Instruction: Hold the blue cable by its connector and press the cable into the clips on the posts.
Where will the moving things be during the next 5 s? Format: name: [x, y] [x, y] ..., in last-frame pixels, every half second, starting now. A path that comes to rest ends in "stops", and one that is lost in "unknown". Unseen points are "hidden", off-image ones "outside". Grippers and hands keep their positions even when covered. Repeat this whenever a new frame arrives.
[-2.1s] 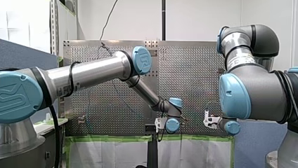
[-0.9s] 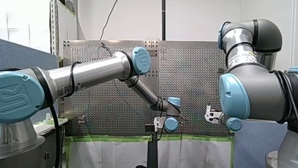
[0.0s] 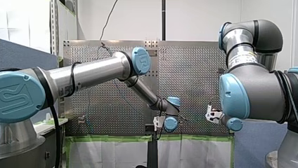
robot's left gripper: [174, 120] [174, 115] [173, 114] [170, 120] [171, 116] [171, 116] [171, 116] [172, 119] [176, 116] [175, 120] [178, 129]
robot's right gripper: [214, 113] [214, 110] [214, 105] [214, 104] [213, 106] [212, 106] stops

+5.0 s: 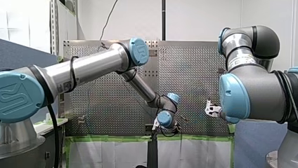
robot's left gripper: [177, 130] [180, 120] [181, 120] [181, 120] stops

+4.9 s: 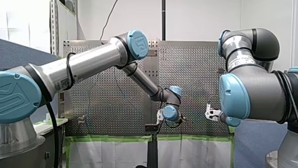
blue cable: [123, 99] [122, 100] [120, 101] [120, 101] stops
robot's left gripper: [180, 119] [179, 118] [175, 117] [173, 122] [179, 121] [175, 117] [172, 122] [171, 125] [175, 119] [172, 119] [172, 125]
robot's right gripper: [211, 112] [211, 118] [208, 122] [209, 120] [209, 121] [209, 121] [207, 120] [207, 120] [206, 120] stops

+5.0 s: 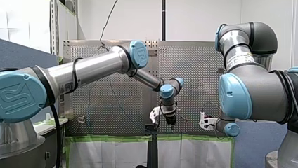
robot's left gripper: [172, 125] [172, 128] [171, 131] [170, 139] [165, 141] [166, 139] [166, 139] [165, 138] [164, 133] [164, 122] [172, 129]

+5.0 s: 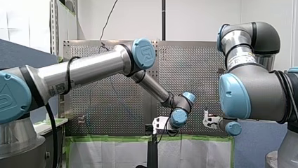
blue cable: [119, 101] [124, 97] stops
robot's left gripper: [172, 129] [178, 125] [178, 126] [177, 121] [173, 124] [172, 124] [173, 124] [172, 121] [172, 122] [170, 119] [169, 122]
robot's right gripper: [210, 119] [213, 118] [214, 117] [214, 115] [213, 114] stops

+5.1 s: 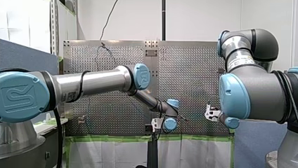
robot's left gripper: [169, 121] [170, 120] [173, 121] [176, 120] [178, 124] [183, 122] [184, 124] [185, 122] [184, 124] [185, 116] [183, 105]

